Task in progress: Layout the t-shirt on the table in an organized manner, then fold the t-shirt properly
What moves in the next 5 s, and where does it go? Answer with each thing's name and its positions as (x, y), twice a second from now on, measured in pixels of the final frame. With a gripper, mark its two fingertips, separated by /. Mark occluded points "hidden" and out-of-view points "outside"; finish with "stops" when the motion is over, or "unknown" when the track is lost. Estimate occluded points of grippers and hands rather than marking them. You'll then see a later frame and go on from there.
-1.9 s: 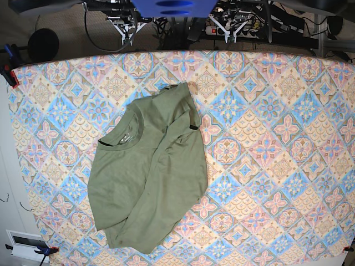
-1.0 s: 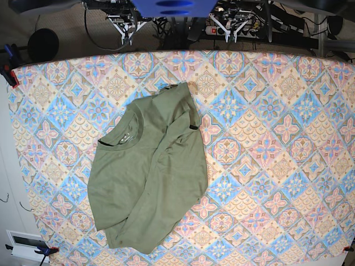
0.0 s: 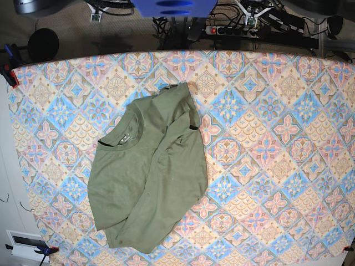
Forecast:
robot's left gripper: (248, 9)/(248, 9) (247, 28)/(246, 27) (246, 50)/(245, 50) (248, 85)/(248, 84) (244, 123)/(244, 123) (245, 135)/(237, 134) (245, 133)/(237, 132) (245, 133)/(237, 131) stops
robot's right gripper: (104, 1)/(103, 1) (71, 19)/(71, 19) (56, 38)/(56, 38) (64, 94)/(64, 94) (76, 131)/(76, 131) (96, 165)/(88, 162) (106, 172)/(99, 169) (105, 165)/(103, 164) (101, 179)/(101, 179) (105, 165)/(96, 160) (105, 151)/(96, 146)

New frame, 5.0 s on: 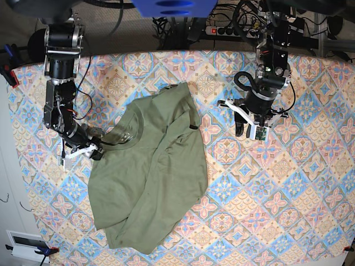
olive green t-shirt: (150, 172) (151, 172) (171, 171) (187, 170) (190, 169) (190, 169) (189, 169) (188, 169) (173, 168) (158, 211) (169, 242)
robot's left gripper: (245, 130)/(236, 129) (244, 130)/(236, 128) (257, 125)/(249, 125) (277, 110)/(269, 110) (273, 108)/(265, 109) (254, 120)/(240, 121) (235, 121)/(222, 124) (206, 120)/(205, 120) (145, 142)/(145, 142) (141, 235)/(141, 235) outside
robot's right gripper: (105, 151)/(96, 146) (116, 155)/(116, 155) (167, 166)/(167, 166) (257, 164)/(256, 166) (264, 166)/(258, 172) (187, 149)/(180, 153) (183, 145)/(176, 148) (167, 131)/(160, 135) (106, 119)/(98, 121) (95, 117)/(87, 117) (103, 114)/(96, 115)

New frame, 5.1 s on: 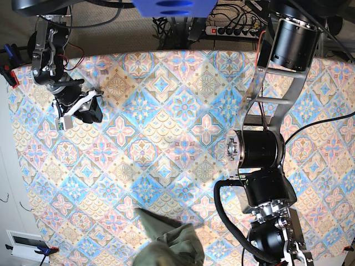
olive green t-shirt: (172, 247) (232, 234) (267, 228) (183, 227) (171, 223) (169, 220) (168, 217) (165, 192) (166, 185) stops
robot's left gripper: outside outside outside outside outside outside outside (142, 228)/(142, 227) (192, 217)/(175, 215) (250, 163)/(234, 163) (246, 154)/(231, 154)
robot's right gripper: (103, 114)/(96, 115) (113, 127)/(105, 128) (114, 128)/(107, 130) (104, 130)/(97, 131) (100, 146)/(93, 146) (99, 140)/(92, 140) (99, 139)/(92, 139) (99, 139)/(92, 139) (117, 137)/(107, 139) (123, 158)/(113, 164) (132, 180)/(121, 186)

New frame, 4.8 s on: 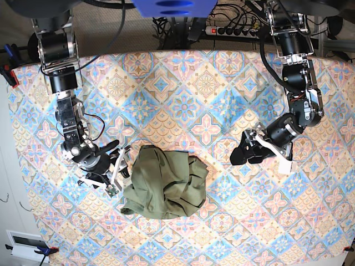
olive green t-shirt: (166, 183) (166, 183) (166, 183) (167, 183) (165, 182) (159, 180) (154, 179) (154, 179) (154, 179) (154, 179) (182, 169)
robot's left gripper: (247, 157)/(231, 157) (246, 151)/(231, 150) (246, 147)/(231, 147) (246, 148)/(231, 148) (245, 148)/(230, 148) (243, 148)/(229, 148) (224, 142)/(207, 138) (188, 148)/(170, 135) (194, 154)/(174, 148) (179, 155)/(163, 152) (198, 156)/(197, 156)
robot's right gripper: (123, 170)/(113, 176) (141, 193)/(130, 199) (151, 189)/(140, 195) (154, 187)/(143, 193) (152, 181)/(152, 181) (103, 179)/(102, 179) (85, 150)/(82, 151) (101, 145)/(93, 150) (101, 147)/(92, 153) stops

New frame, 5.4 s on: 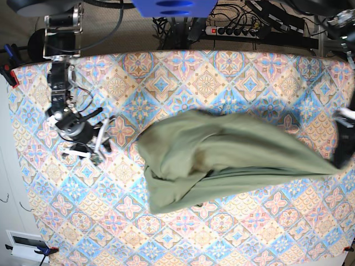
olive green t-shirt: (221, 156) (321, 112) (286, 141) (221, 171) (208, 165) (208, 165) (208, 165) (208, 165) (193, 172) (170, 167) (160, 159)
robot's left gripper: (331, 163)/(331, 163) outside (244, 218)/(243, 218) (157, 265)/(157, 265) (198, 211)/(181, 210) (263, 173)/(248, 177) (258, 162)/(244, 166) (249, 154)/(239, 158) (229, 166)/(229, 166) (148, 138)/(148, 138) (148, 119)/(138, 112)
robot's right gripper: (111, 145)/(103, 150) (136, 132)/(129, 139) (100, 130)/(92, 135) (83, 131)/(74, 135) (131, 112)/(124, 119) (134, 117)/(126, 124) (133, 116)/(126, 123) (133, 116)/(126, 123) (130, 121)/(122, 128) (86, 117)/(77, 121) (107, 115)/(96, 122)

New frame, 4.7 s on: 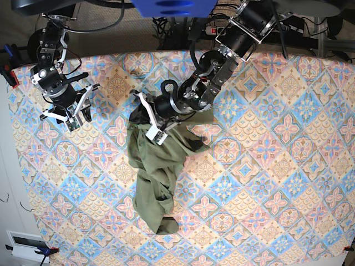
olive green t-shirt: (161, 161) (159, 157) (158, 155) (160, 152) (160, 150) (161, 150) (145, 150) (117, 143) (103, 138) stops
robot's left gripper: (128, 116)/(128, 116) (161, 117)/(145, 105) (163, 114)/(147, 103) (169, 114)/(152, 104) (172, 116)/(155, 106) (172, 116)/(155, 106) (178, 121)/(161, 112) (194, 127)/(176, 121) (200, 132)/(185, 132) (185, 129)/(177, 134) (162, 130)/(154, 136)
robot's right gripper: (88, 115)/(79, 119) (105, 124)/(94, 131) (125, 140)/(114, 146) (133, 139)/(123, 143) (134, 144)/(123, 147) (133, 136)/(123, 140) (119, 141)/(118, 141) (40, 146)/(40, 145) (25, 138)/(25, 138) stops

